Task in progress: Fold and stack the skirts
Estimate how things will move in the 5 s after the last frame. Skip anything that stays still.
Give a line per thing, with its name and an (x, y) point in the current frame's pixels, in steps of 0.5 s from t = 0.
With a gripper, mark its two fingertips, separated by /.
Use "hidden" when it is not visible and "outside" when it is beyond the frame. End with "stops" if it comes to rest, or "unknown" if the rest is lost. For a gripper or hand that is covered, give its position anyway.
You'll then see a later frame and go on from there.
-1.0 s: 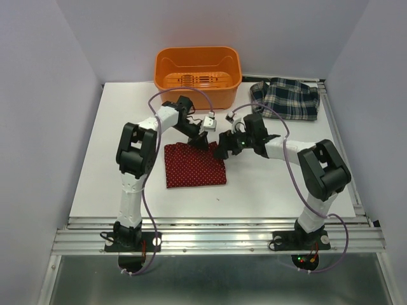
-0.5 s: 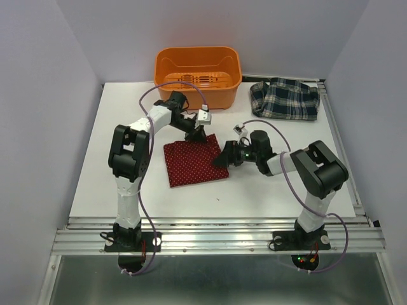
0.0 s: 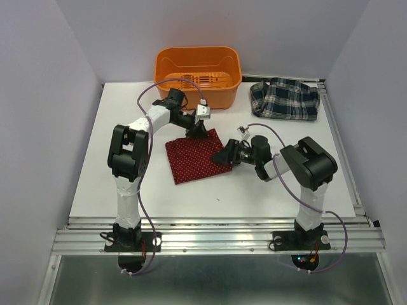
red polka-dot skirt: (197, 157) (198, 154) (213, 150) (233, 140) (246, 123) (259, 109) (264, 97) (277, 95) (287, 93) (299, 91) (303, 95)
dark plaid skirt: (285, 100) (285, 100) (285, 100) (285, 100) (285, 100) (286, 100) (289, 99) (291, 99) (295, 99) (299, 98) (301, 97)
robot's left gripper: (208, 136)/(208, 136) (209, 134)/(209, 134) (199, 118)/(205, 135) (191, 113)/(201, 130) (189, 123)/(199, 139) (188, 125)/(198, 142) (188, 126)/(198, 142) (188, 129)/(198, 145) (187, 130)/(198, 146) stops
robot's right gripper: (210, 157)/(217, 158) (214, 157)/(214, 157) (225, 151)/(225, 151) (255, 139)/(255, 139) (260, 107)/(260, 107) (274, 95)/(274, 95) (281, 86)/(281, 86) (294, 94)/(294, 95) (303, 96)/(303, 96) (316, 89)/(316, 89) (321, 100)/(321, 100)

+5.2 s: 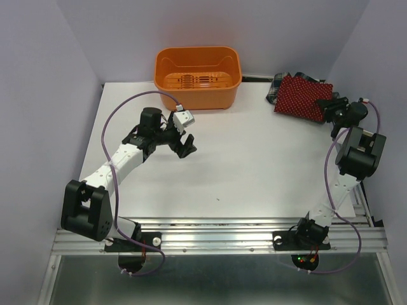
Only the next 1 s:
robot's left gripper: (186, 133)/(197, 148) (185, 131)/(196, 147) (172, 134)/(189, 144)
robot's right gripper: (320, 100)/(320, 105) (326, 99)/(334, 115) (312, 121)/(329, 128)

